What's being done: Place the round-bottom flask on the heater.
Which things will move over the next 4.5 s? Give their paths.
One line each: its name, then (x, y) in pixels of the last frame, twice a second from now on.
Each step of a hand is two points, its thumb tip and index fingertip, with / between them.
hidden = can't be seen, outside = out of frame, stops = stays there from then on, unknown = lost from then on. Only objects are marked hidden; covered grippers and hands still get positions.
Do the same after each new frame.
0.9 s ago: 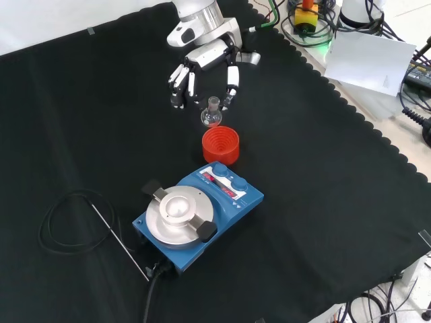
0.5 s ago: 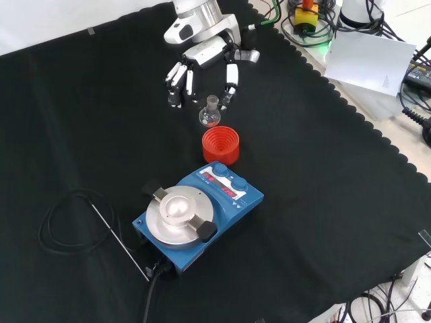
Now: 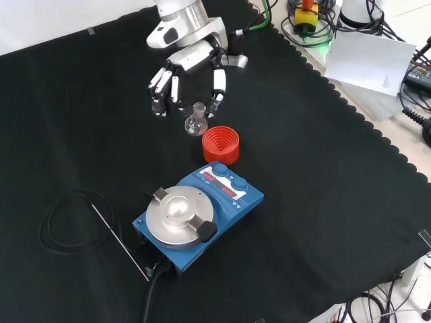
clear glass round-bottom flask: (197, 121) (179, 143) (176, 160) (173, 177) (175, 187) (177, 194) (178, 199) (177, 201) stops
five-fingered robot hand: (209, 115)/(189, 114) (193, 137)/(170, 135) (189, 154)/(167, 153) (186, 171)/(163, 171) (188, 180)/(166, 183) (189, 186)/(167, 190) (189, 188)/(167, 194) (185, 188)/(164, 196) (188, 184)/(165, 193) (193, 178)/(168, 187)

